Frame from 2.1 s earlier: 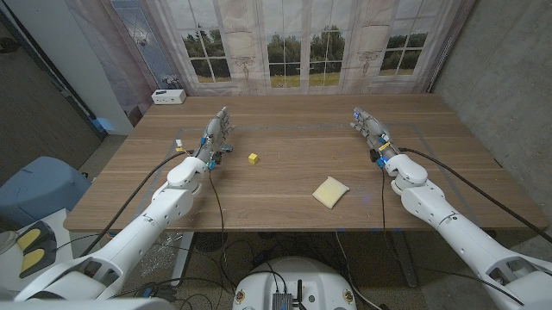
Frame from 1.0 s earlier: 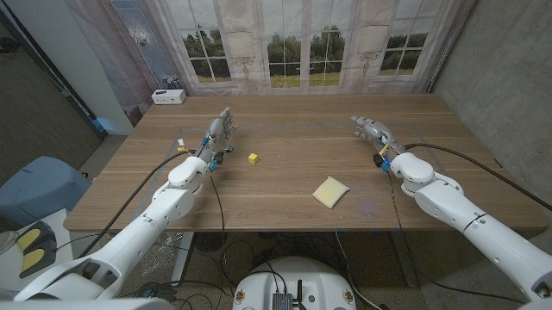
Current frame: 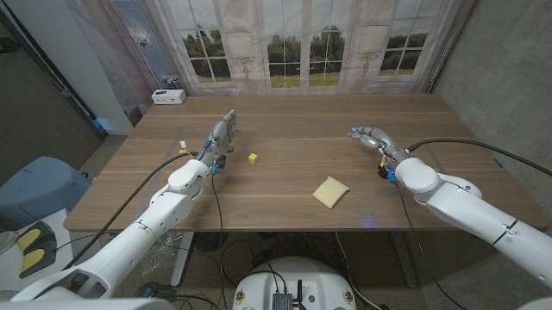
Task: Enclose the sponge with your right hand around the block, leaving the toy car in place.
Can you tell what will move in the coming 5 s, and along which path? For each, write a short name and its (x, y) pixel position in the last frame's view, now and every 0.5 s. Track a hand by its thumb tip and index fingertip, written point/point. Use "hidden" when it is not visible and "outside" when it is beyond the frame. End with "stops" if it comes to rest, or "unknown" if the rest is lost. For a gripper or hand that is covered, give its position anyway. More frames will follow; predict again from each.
left robot hand: (229, 118)/(234, 110) (230, 118)/(235, 111) (229, 119)/(234, 112) (226, 119)/(231, 112) (221, 120)/(227, 112) (217, 120)/(223, 112) (215, 119)/(221, 111) (209, 118)/(215, 110) (204, 119)/(210, 111) (199, 119)/(205, 111) (196, 118)/(203, 110)
right robot hand: (350, 134)/(353, 129) (350, 141)/(352, 133) (348, 147)/(350, 137) (346, 152)/(349, 140) (343, 156)/(347, 143) (339, 162)/(343, 148) (334, 169)/(340, 154) (329, 177)/(336, 160) (322, 186)/(331, 167) (318, 193)/(328, 173) (320, 200)/(329, 177)

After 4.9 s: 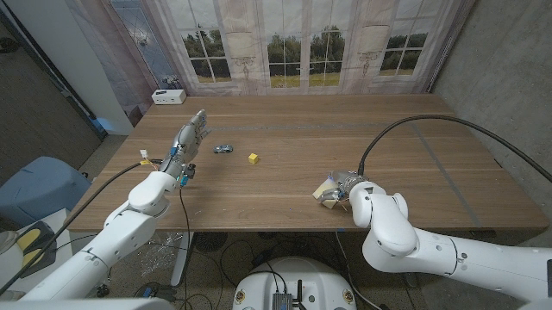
pale yellow sponge: (330, 192) (330, 191) (334, 189) (333, 183) (319, 163) (305, 152) (292, 147) (279, 146) (268, 146) (260, 148) (255, 151)
left robot hand: (197, 118)/(204, 110) (195, 117)/(202, 109) (195, 117)/(202, 109) (191, 120)/(198, 112) (185, 126)/(191, 119) (182, 131)/(188, 124) stops
right robot hand: (319, 200)/(329, 177) (324, 204)/(333, 178) (332, 199)/(337, 178) (331, 190)/(336, 173) (316, 171)/(321, 153) (302, 158)/(306, 140) (286, 153)/(291, 136) (274, 153)/(277, 135) (263, 153)/(266, 135) (255, 154)/(257, 137) (251, 157)/(251, 140)

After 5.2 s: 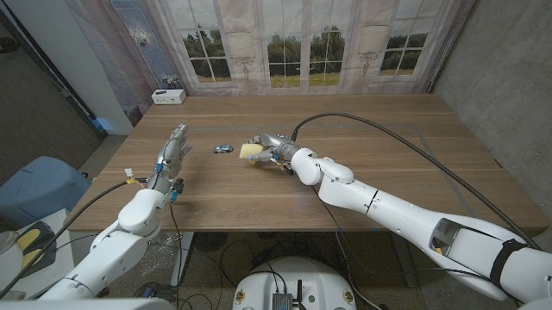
pale yellow sponge: (253, 152) (252, 154) (253, 156) (255, 158) (255, 158) (254, 158) (256, 149) (259, 137) (267, 128) (276, 121) (285, 117)
left robot hand: (179, 132)/(185, 125) (179, 131)/(184, 125) (178, 130)/(184, 123) (178, 129)/(184, 122) (178, 128)/(184, 121) (178, 127)/(184, 121) (179, 126)/(185, 120) (181, 125)/(186, 119) (182, 124)/(187, 118) stops
right robot hand: (249, 158)/(249, 141) (250, 160)/(249, 144) (253, 163)/(251, 146) (255, 167)/(253, 148) (256, 166)/(253, 149) (254, 165)/(255, 147) (254, 156)/(258, 139) (255, 144)/(263, 129) (263, 135)/(271, 123) (270, 128)/(280, 119) (279, 123)/(289, 116)

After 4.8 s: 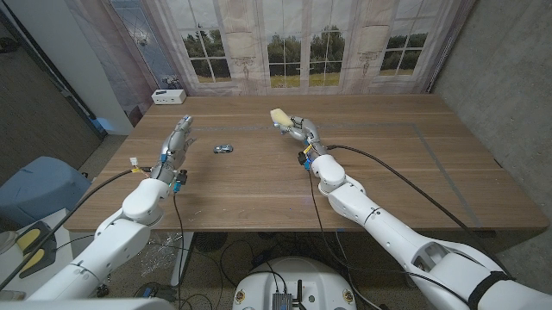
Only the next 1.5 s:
pale yellow sponge: (281, 119) (292, 115) (297, 112) (299, 111)
right robot hand: (275, 125)/(285, 117) (284, 120)/(294, 115) (288, 115)/(298, 114) (291, 114)/(300, 113)

